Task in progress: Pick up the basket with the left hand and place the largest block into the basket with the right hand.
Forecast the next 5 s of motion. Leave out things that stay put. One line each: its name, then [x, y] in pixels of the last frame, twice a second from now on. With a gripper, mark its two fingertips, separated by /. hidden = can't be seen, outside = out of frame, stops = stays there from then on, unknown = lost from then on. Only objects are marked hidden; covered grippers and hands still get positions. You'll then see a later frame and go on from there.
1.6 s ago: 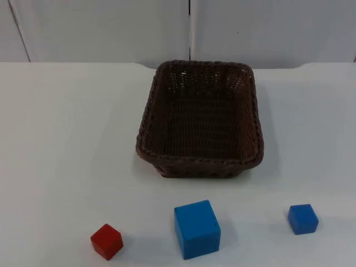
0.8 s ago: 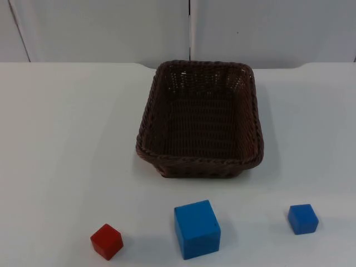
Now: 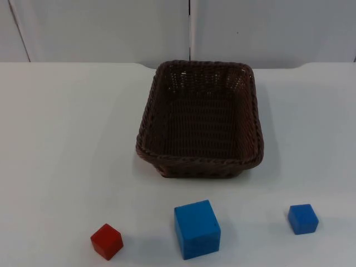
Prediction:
robot's left gripper: outside outside outside outside/[13, 5] outside [67, 13]/[122, 6] [103, 31]/[151, 27] [115, 67]/[157, 64] [125, 80]/[168, 79] [132, 106]/[172, 104] [136, 119]/[167, 118]

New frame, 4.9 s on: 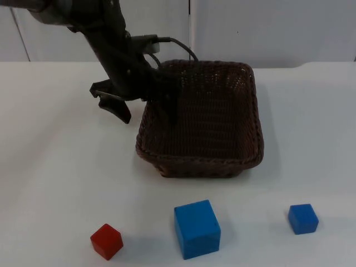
brown wicker basket: [200, 119] [197, 108] [194, 98] [192, 90] [190, 84] [151, 103] [112, 123] [79, 143] [72, 169] [69, 179] [69, 180]
robot's left gripper: [134, 118]/[169, 117] [153, 118]/[159, 117] [154, 98]/[160, 97] [151, 79]/[158, 78] [150, 72]/[157, 71] [136, 60]/[143, 58] [66, 81]/[74, 77] outside/[8, 142] outside stops

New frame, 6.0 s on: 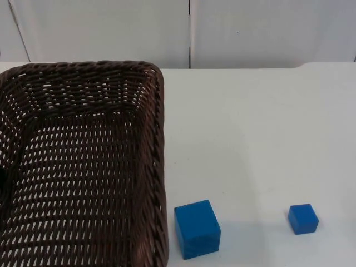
large blue cube: [197, 229] [197, 229] [197, 229] [197, 229] [197, 229] [197, 229] [197, 229] [197, 229] [197, 224] [222, 202] [254, 141]
robot's right gripper: outside outside outside [332, 197]/outside [252, 232]/[264, 176] [221, 251]/[228, 196] [207, 260]/[203, 206] [201, 261]/[196, 208] [198, 246]/[198, 216] [225, 223]/[226, 194] [255, 164]/[260, 136]

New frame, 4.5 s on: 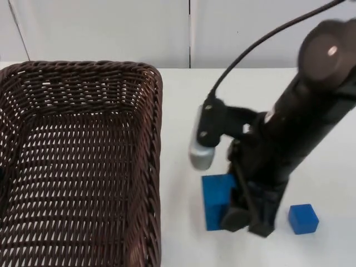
large blue cube: [222, 202] [254, 141] [273, 77] [270, 75] [204, 47] [161, 78] [119, 108] [88, 139] stops
robot's right gripper: [225, 223]/[226, 194] [255, 164]/[260, 136] [273, 106]/[283, 78] [271, 103]/[281, 76] [195, 77]/[208, 48] [77, 97]/[94, 69] [79, 134]/[96, 106] [78, 150]/[100, 115] [102, 73]/[131, 45] [156, 67]/[187, 39] [243, 78]/[270, 44]

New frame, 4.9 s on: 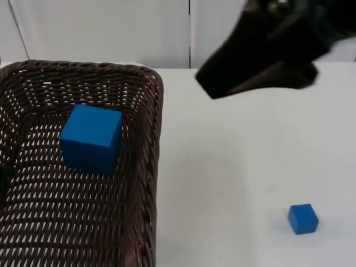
brown wicker basket: [63, 180] [66, 175] [89, 150] [137, 137] [185, 124] [204, 119] [200, 129] [200, 137] stops
large blue cube: [91, 139] [95, 134] [117, 106] [161, 100] [206, 95] [218, 95] [216, 109] [220, 116] stops
robot's left gripper: outside outside [14, 159]/[22, 155] [78, 149]/[85, 146] [142, 128]/[148, 125] [158, 124]/[164, 122] [153, 124]/[166, 119] [143, 126]/[168, 115] [120, 106]/[147, 99] [112, 88]/[141, 84] [121, 98]/[153, 97]
robot's right gripper: [222, 78]/[250, 46] [324, 69]/[342, 29] outside outside outside outside outside outside outside outside outside

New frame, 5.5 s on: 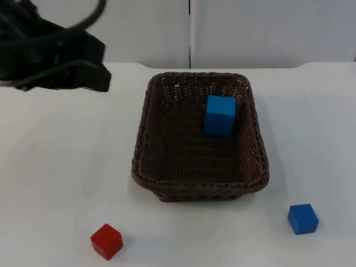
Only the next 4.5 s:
robot's left gripper: [57, 77]/[97, 78] outside outside outside outside outside outside outside outside outside

